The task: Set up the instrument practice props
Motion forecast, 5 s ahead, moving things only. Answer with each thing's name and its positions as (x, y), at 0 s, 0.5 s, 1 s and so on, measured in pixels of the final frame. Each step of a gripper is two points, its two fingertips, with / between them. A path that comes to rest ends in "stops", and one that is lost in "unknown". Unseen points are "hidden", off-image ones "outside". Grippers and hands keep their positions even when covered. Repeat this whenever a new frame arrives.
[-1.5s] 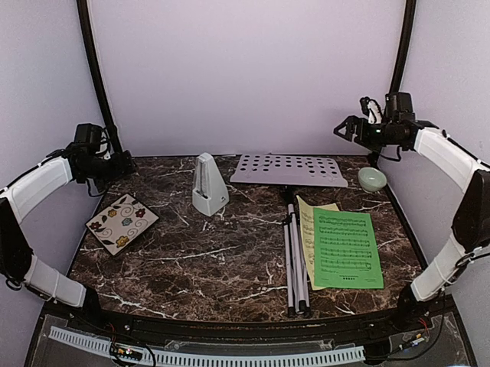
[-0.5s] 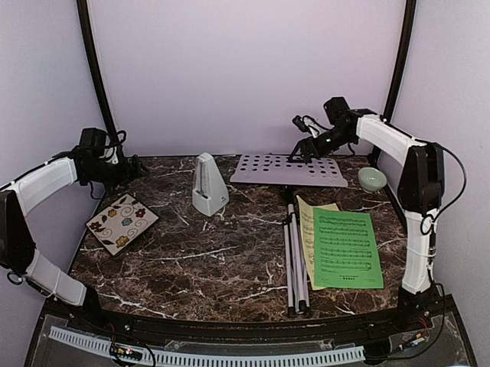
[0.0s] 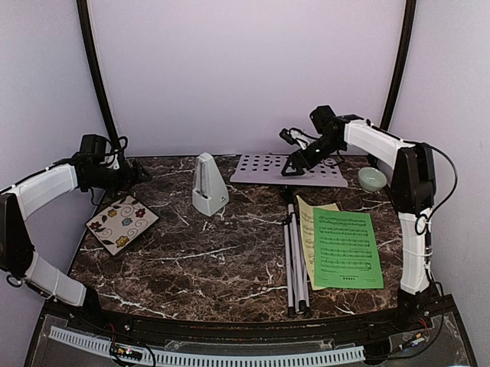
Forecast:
white perforated music stand: (291, 208) (291, 208) (291, 209) (291, 209) (281, 209) (279, 208) (277, 194) (266, 170) (251, 148) (235, 134) (231, 130)
robot's left gripper: (132, 192)/(151, 178) (131, 190)/(150, 175) (129, 190)/(148, 176) (129, 192)/(148, 178) (127, 192)/(146, 177) (119, 180)/(138, 166) (121, 176)/(139, 163) (130, 141)/(143, 128) (142, 101)/(150, 86) (154, 98)/(161, 81) (160, 80)/(159, 72)
robot's right gripper: (283, 174)/(293, 168) (288, 180)/(295, 175) (289, 180)/(295, 176) (290, 182)/(293, 179) (285, 187)/(285, 187) (288, 182)/(288, 182) (286, 164)/(286, 164) (272, 150)/(273, 149) (255, 133)/(255, 132) (234, 129)/(234, 128) (233, 129)/(233, 128)

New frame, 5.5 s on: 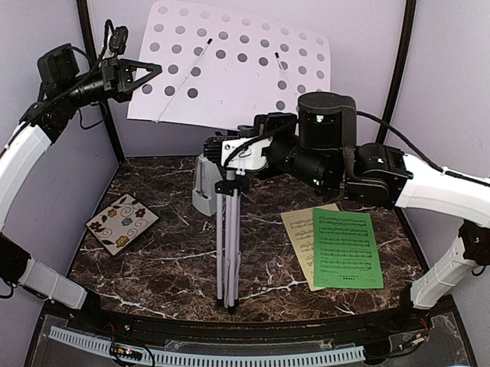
white perforated music stand: (230, 125) (226, 119) (229, 119) (231, 119) (232, 119) (236, 117) (240, 115) (243, 115) (245, 115) (250, 115) (261, 120)
robot's left gripper: (160, 70)/(160, 70) (158, 64)/(158, 63) (163, 63)/(163, 62) (166, 62)/(166, 62) (166, 62)/(166, 62) (167, 60)/(167, 60) (167, 57)/(167, 57) (167, 57)/(166, 57) (168, 58)/(168, 58) (172, 56)/(169, 53) (140, 55)/(149, 50)
robot's right gripper: (240, 128)/(240, 127) (258, 115)/(272, 79) (272, 145)/(295, 122) (275, 172)/(304, 160) (273, 160)/(293, 160) (300, 142)/(310, 148) (360, 87)/(371, 101) (332, 86)/(335, 96) (328, 87)/(326, 91) (331, 80)/(331, 80) (332, 78)/(332, 78)

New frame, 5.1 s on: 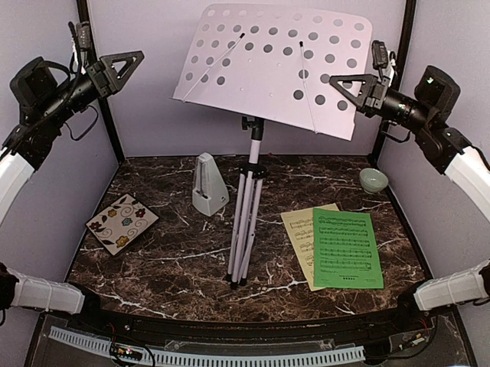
white perforated music stand: (263, 121) (256, 119) (251, 116) (252, 116) (255, 113) (251, 105) (245, 96) (241, 103) (229, 107) (227, 108) (225, 108)
robot's left gripper: (134, 59)/(144, 56) (181, 191)/(192, 199) (213, 211)/(226, 219) (224, 208)/(235, 215) (234, 207)/(237, 209) (230, 202)/(233, 204) (223, 193)/(226, 196) (213, 191)/(216, 195) (203, 187)/(205, 190) (183, 171)/(201, 189) (191, 173)/(212, 190)
robot's right gripper: (331, 78)/(331, 78) (320, 74)/(320, 74) (313, 71)/(313, 71) (313, 70)/(313, 71) (315, 67)/(315, 67) (315, 59)/(315, 60) (314, 50)/(314, 50) (313, 43)/(313, 43) (304, 54)/(304, 54) (300, 58)/(300, 58) (300, 58)/(300, 58)

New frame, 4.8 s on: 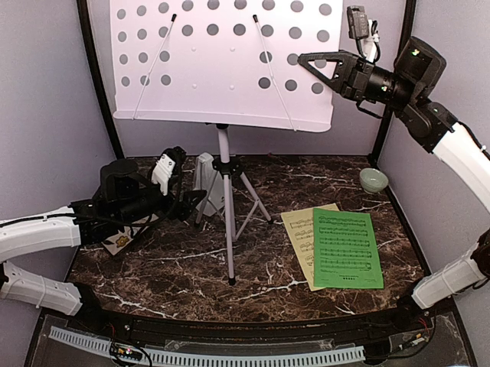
robot's left gripper: (185, 175)/(205, 193) (197, 164)/(218, 178) (200, 160)/(221, 173) (212, 150)/(231, 161) (215, 151)/(230, 157) (208, 151)/(226, 158) (212, 149)/(232, 157) (217, 146)/(238, 154) (217, 147)/(237, 155) (202, 153)/(222, 168) (201, 180)/(217, 200)
robot's right gripper: (300, 58)/(300, 58) (300, 58)/(299, 58) (299, 58)/(299, 58) (301, 59)/(301, 59) (300, 57)/(300, 57) (296, 53)/(296, 52) (297, 48)/(296, 48) stops

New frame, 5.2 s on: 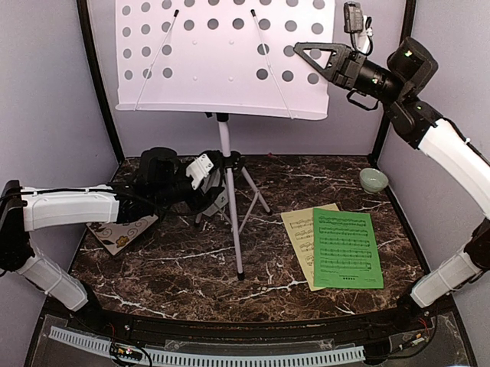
white perforated music stand: (225, 102) (225, 99) (228, 97) (234, 98) (235, 98) (241, 93) (243, 89) stops
robot's left gripper: (210, 172)/(222, 190) (210, 176)/(213, 181) (208, 176)/(210, 180) (211, 177)/(214, 181) (214, 178)/(217, 182) (217, 177)/(220, 180) (221, 171)/(225, 175) (218, 169)/(227, 179) (205, 180)/(225, 199) (216, 206)/(233, 224) (245, 235)/(259, 252)
robot's right gripper: (297, 45)/(296, 45) (300, 38)/(300, 37) (305, 34)/(305, 33) (324, 13)/(325, 9) (344, 4)/(347, 3) (356, 12)/(363, 20) (356, 36)/(364, 43) (351, 71)/(360, 76) (338, 134)/(354, 145) (358, 204)/(377, 220) (358, 235)/(372, 249)

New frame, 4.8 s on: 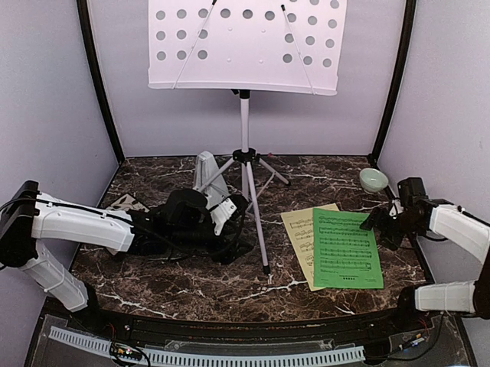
green sheet music: (346, 249) (345, 249) (336, 249) (329, 248) (329, 248) (328, 246) (328, 246) (328, 246) (327, 246) (334, 245) (338, 245)
yellow sheet music: (322, 244) (322, 244) (316, 243) stops
robot's left gripper: (238, 229)/(251, 247) (247, 236)/(261, 253) (251, 238)/(265, 255) (283, 236)/(294, 249) (300, 257)/(310, 267) (300, 263)/(307, 270) (302, 263)/(309, 269) (305, 249)/(313, 255) (293, 245)/(302, 250) (297, 249)/(306, 253) (298, 249)/(306, 253)
robot's right gripper: (361, 226)/(377, 241) (356, 242)/(369, 256) (339, 238)/(351, 255) (354, 255)/(366, 273) (356, 260)/(370, 277) (349, 254)/(357, 268) (354, 240)/(365, 257) (359, 250)/(372, 265) (352, 245)/(364, 259) (345, 238)/(354, 252) (346, 226)/(356, 241)

